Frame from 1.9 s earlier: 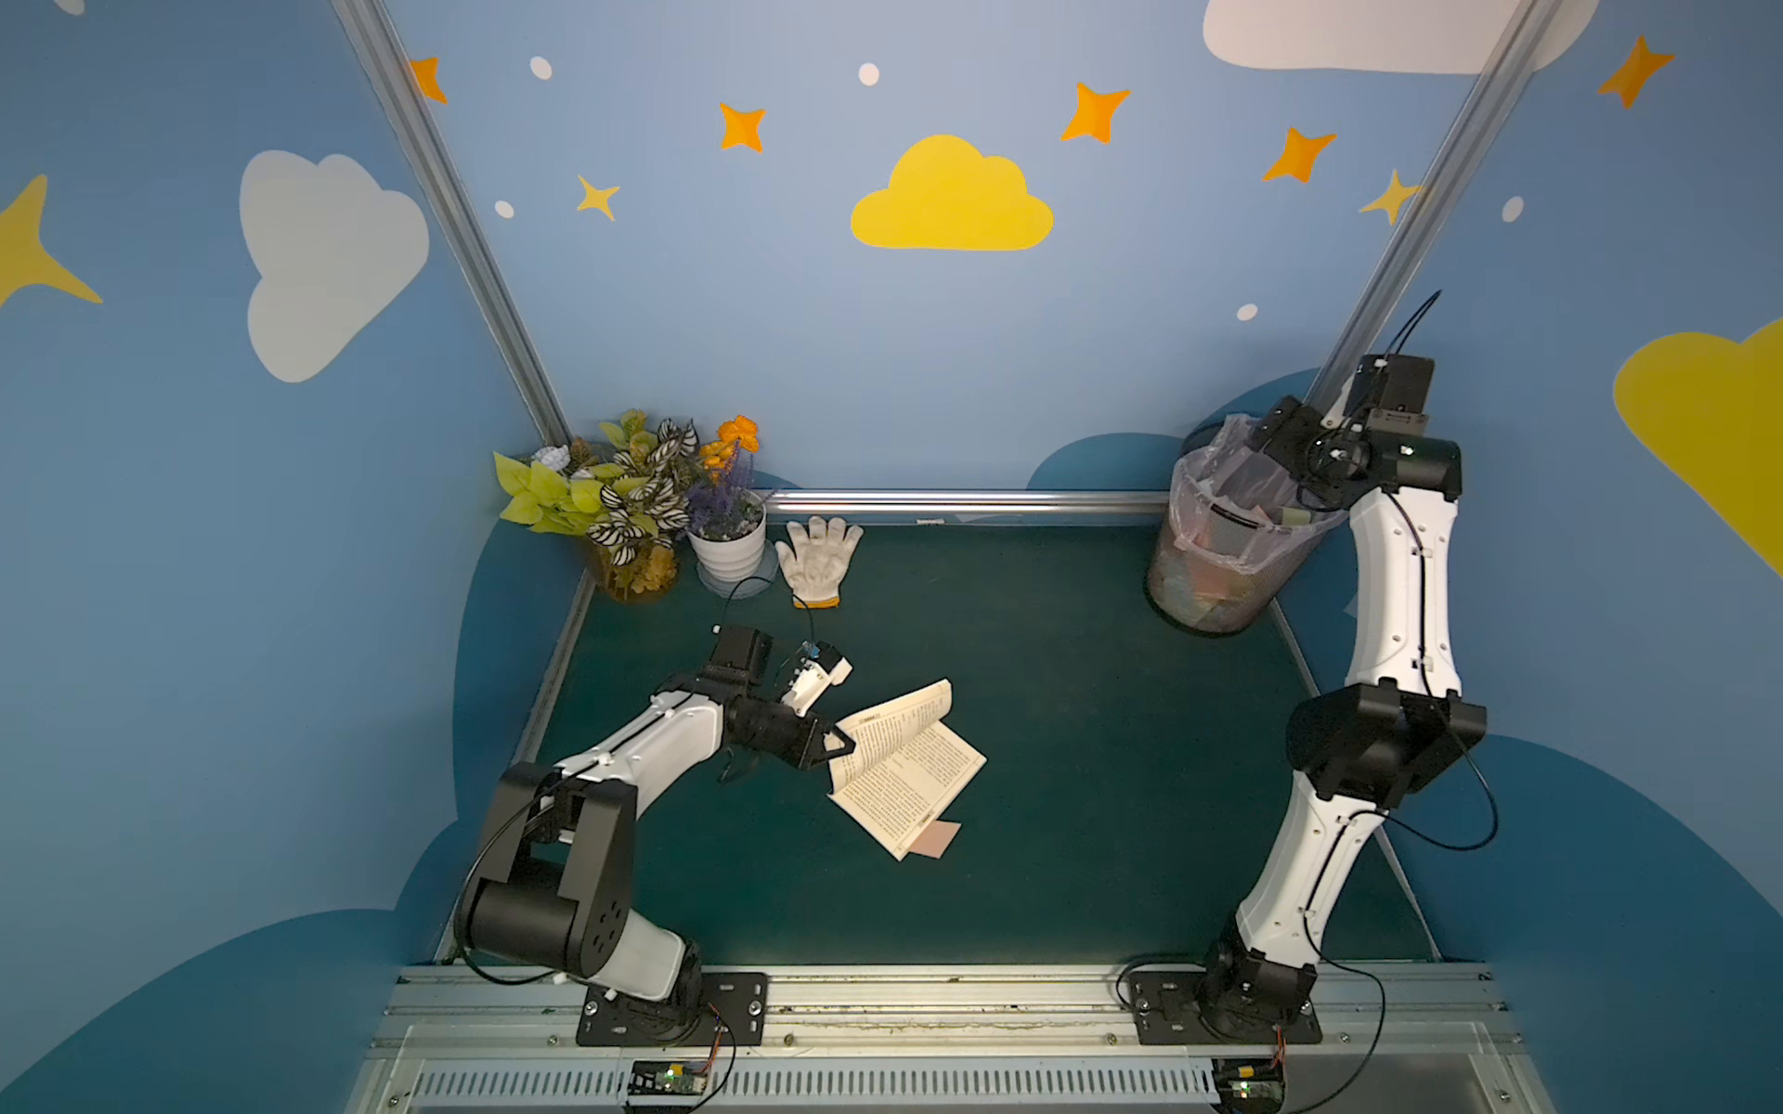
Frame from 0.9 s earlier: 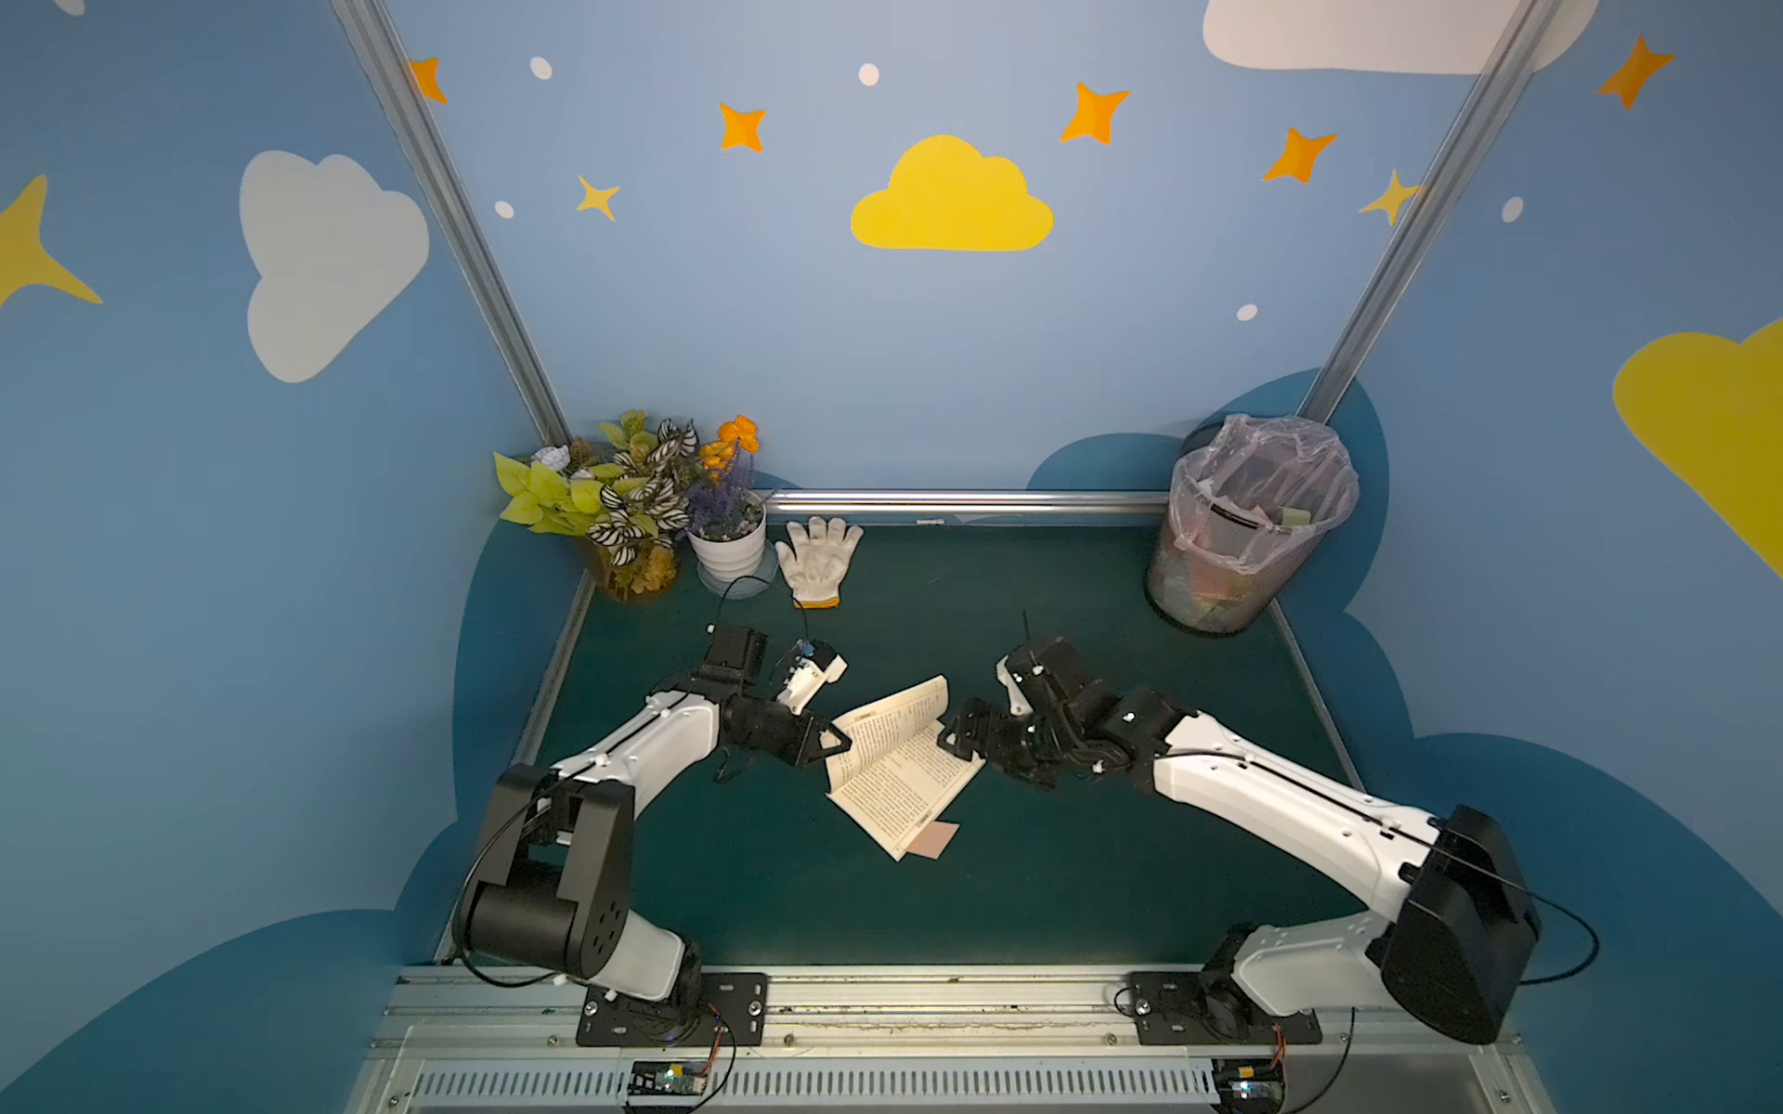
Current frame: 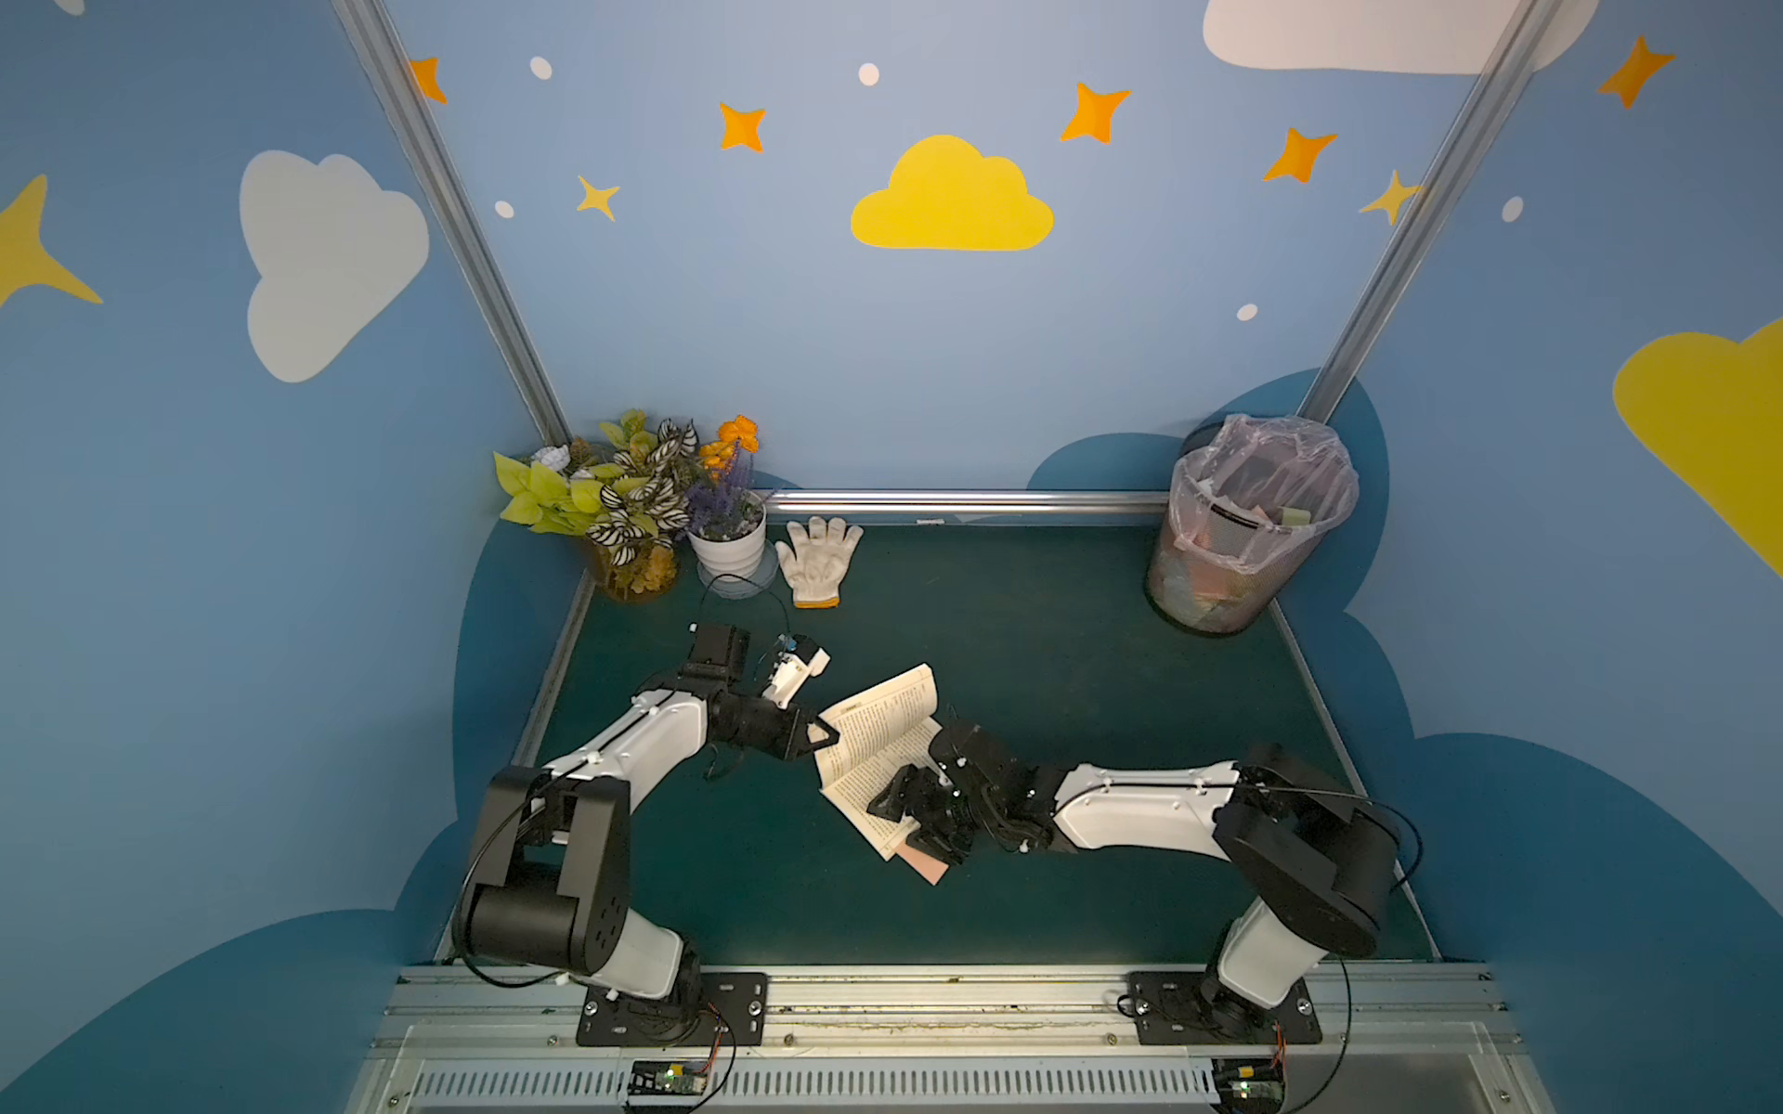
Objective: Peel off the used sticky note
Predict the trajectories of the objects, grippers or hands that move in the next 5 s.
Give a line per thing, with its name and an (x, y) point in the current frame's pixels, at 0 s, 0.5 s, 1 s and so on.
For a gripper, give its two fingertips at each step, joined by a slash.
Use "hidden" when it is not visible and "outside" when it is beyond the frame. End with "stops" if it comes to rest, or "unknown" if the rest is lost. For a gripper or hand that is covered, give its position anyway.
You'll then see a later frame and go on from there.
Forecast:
blue book: (889, 760) (889, 760) (890, 761) (891, 762) (893, 765) (898, 773) (903, 780) (905, 780) (912, 780) stops
pink sticky note: (922, 855) (917, 852) (920, 847) (923, 842) (927, 838) (938, 835) (945, 835) (946, 835) (956, 835) stops
left gripper: (839, 735)/(836, 741) (839, 735)/(836, 741) (841, 737)/(838, 743) (842, 739)/(840, 745) (846, 743)/(844, 749) (859, 755)/(855, 761) (873, 768)/(865, 779) (878, 776)/(860, 801) (899, 802)/(880, 825) (921, 831)/(906, 849) (925, 827)/(914, 841)
right gripper: (866, 808)/(897, 771) (864, 805)/(894, 771) (870, 787)/(903, 755) (876, 769)/(912, 738) (882, 749)/(922, 719) (892, 721)/(935, 692) (908, 714)/(944, 680) (918, 731)/(944, 698) (929, 738)/(949, 705) (940, 743)/(954, 710) (943, 746)/(956, 712)

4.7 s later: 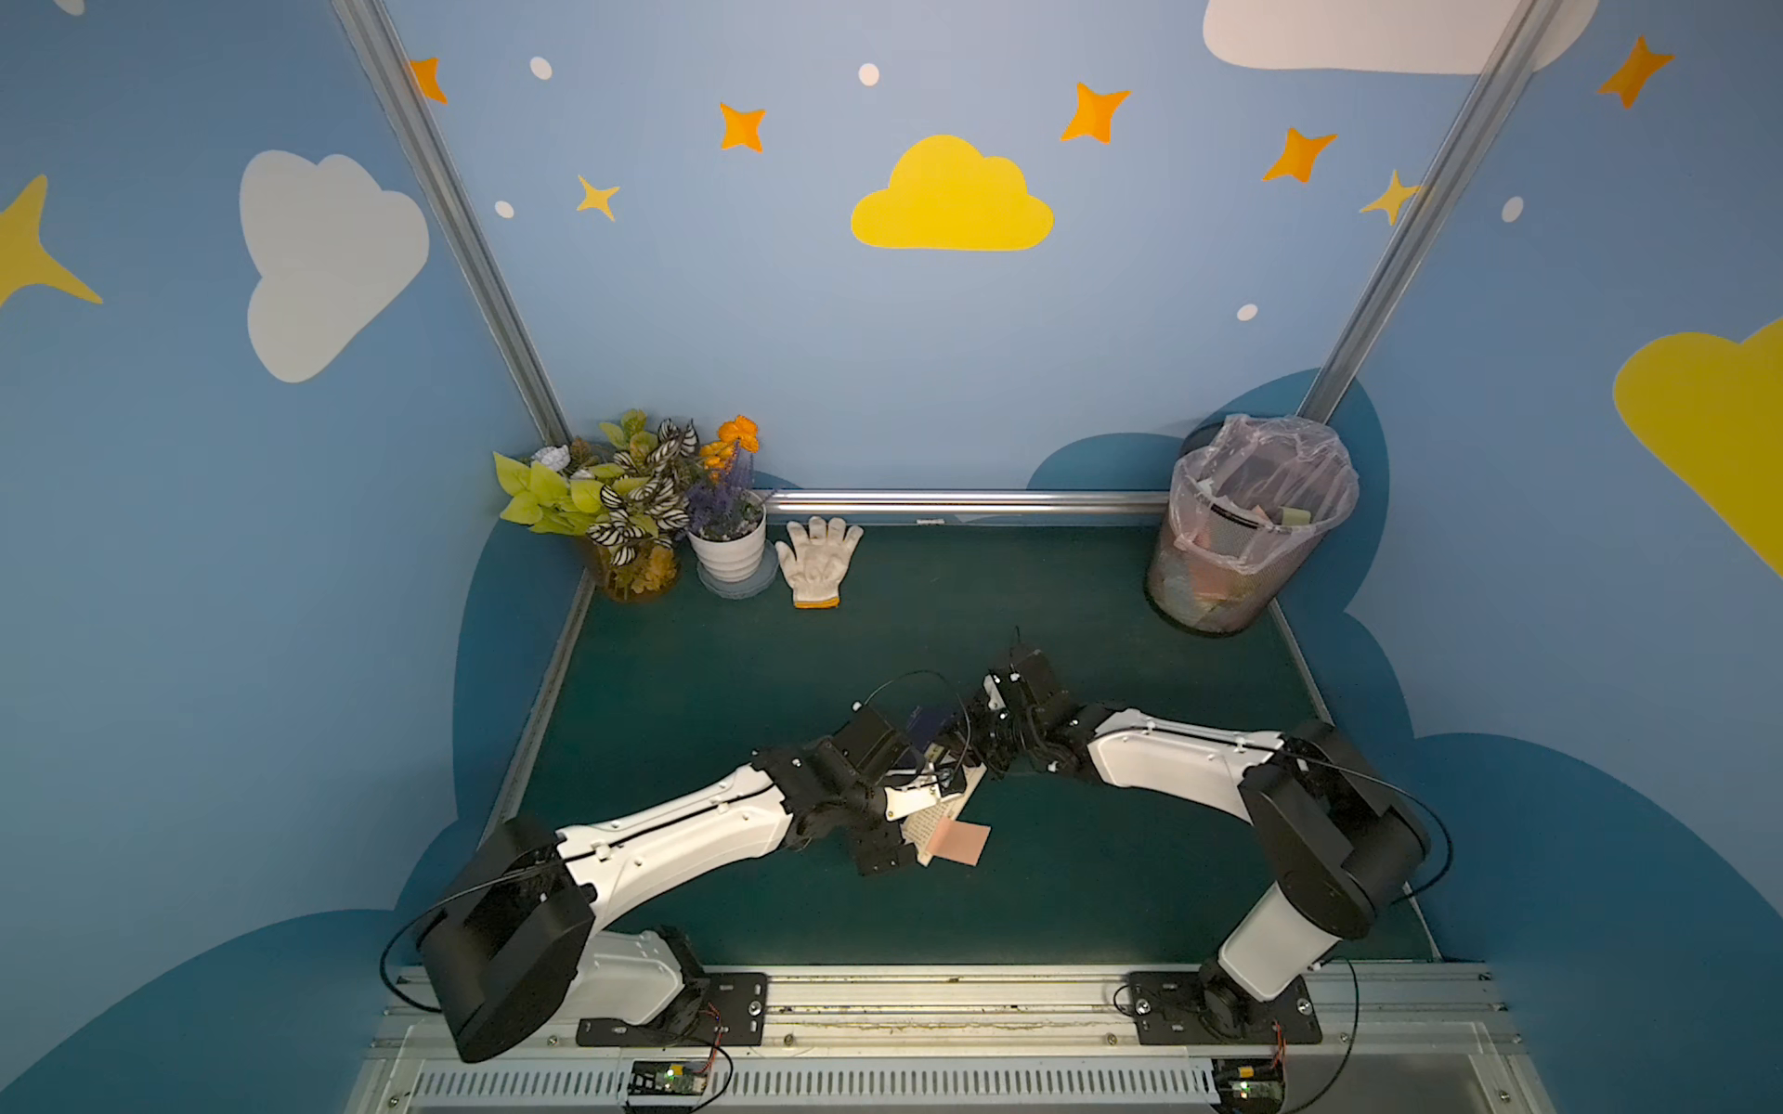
pink sticky note: (958, 841) (965, 839) (961, 835) (956, 829) (954, 825) (958, 827) (958, 828) (956, 829) (968, 817) (1033, 765) (1067, 738)
left gripper: (928, 841)/(914, 858) (923, 818)/(914, 830) (902, 785)/(893, 795) (884, 764)/(877, 773) (874, 754)/(869, 762) stops
right gripper: (944, 746)/(956, 713) (942, 746)/(956, 711) (951, 730)/(965, 705) (939, 748)/(952, 727) (917, 783)/(928, 759) (928, 778)/(938, 751) (962, 773)/(976, 751) (955, 824)/(965, 804) (967, 812)/(972, 803) (1038, 762)/(1041, 753) (1132, 670)/(1136, 661)

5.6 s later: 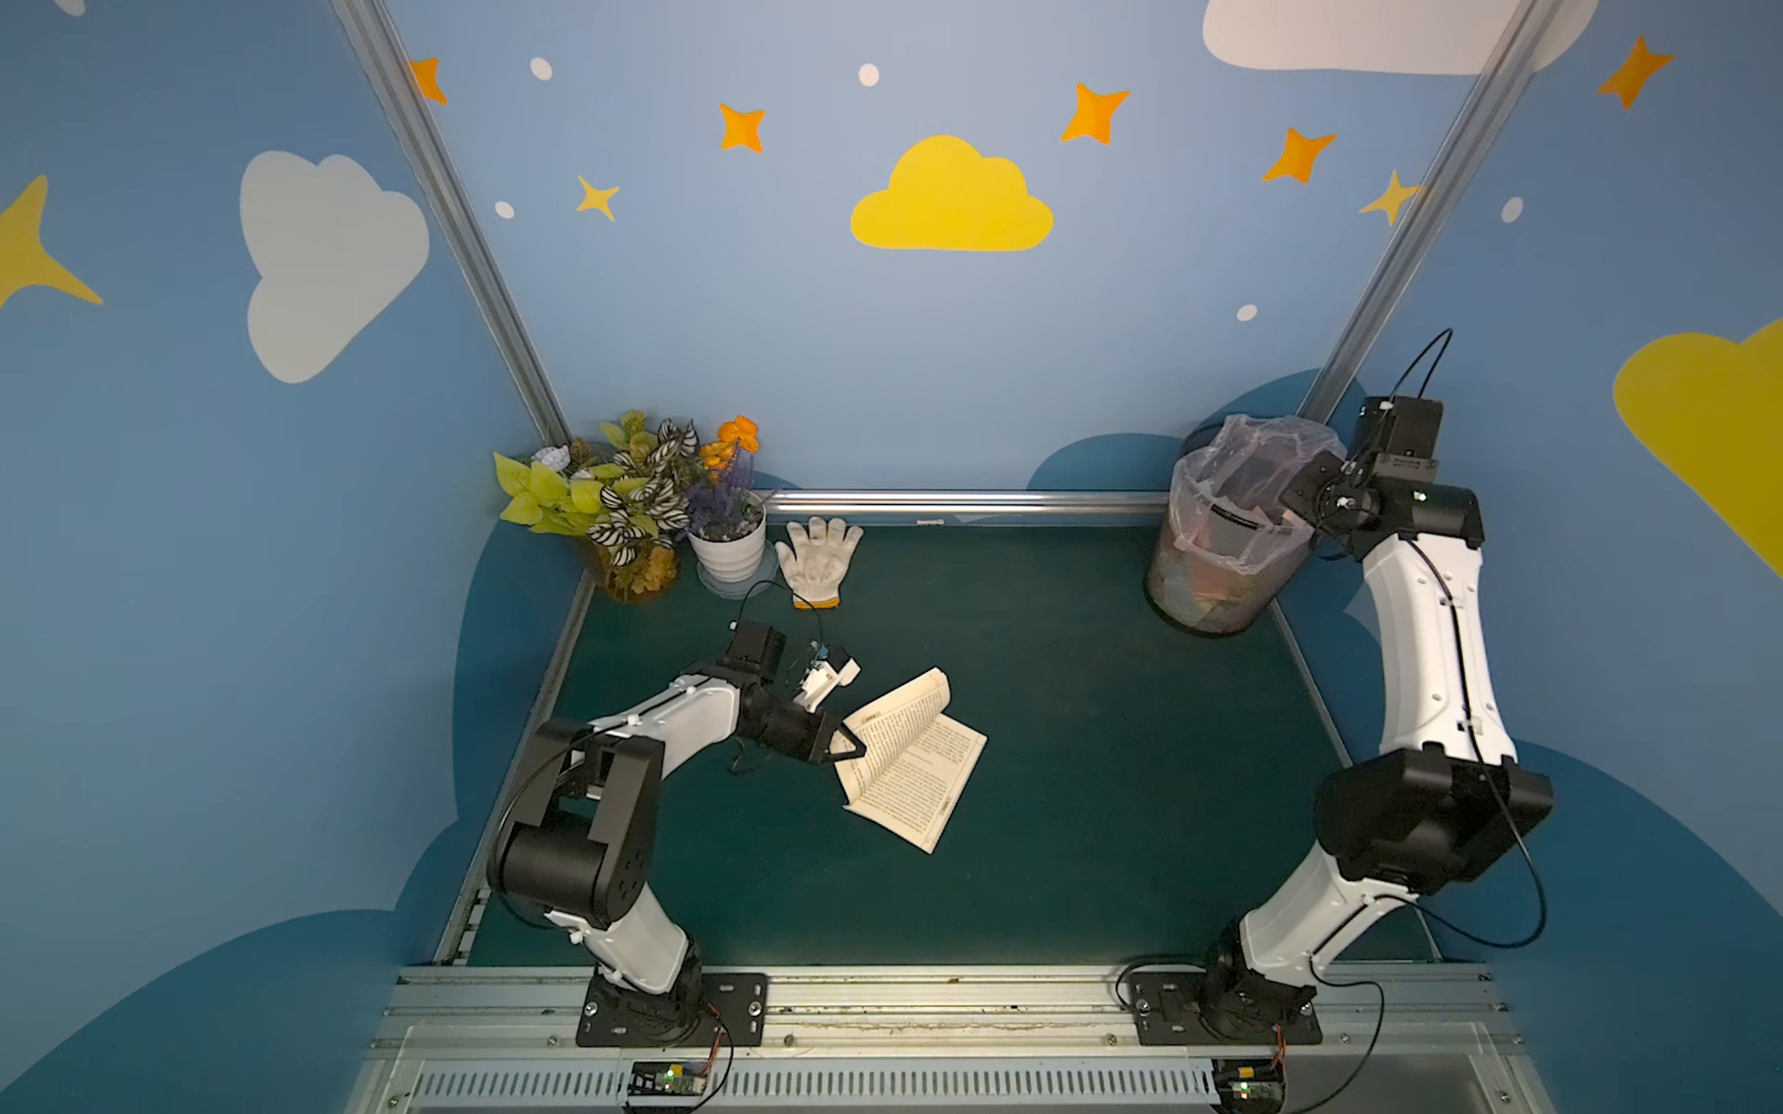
left gripper: (866, 749)/(864, 755) (866, 749)/(864, 755) (866, 749)/(864, 755) (875, 749)/(869, 755) (866, 744)/(850, 763) (858, 759)/(841, 781) (871, 771)/(853, 792) (837, 744)/(821, 774) (798, 719)/(781, 764) (792, 696)/(778, 740) (794, 691)/(780, 735)
right gripper: (1279, 501)/(1284, 493) (1259, 460)/(1273, 437) (1237, 434)/(1265, 395) (1190, 437)/(1217, 398) (1112, 576)/(1123, 535) (1123, 704)/(1134, 662) (1129, 737)/(1141, 692) (1133, 725)/(1147, 680) (1139, 720)/(1152, 678) (1138, 729)/(1148, 692) (1131, 722)/(1140, 686)

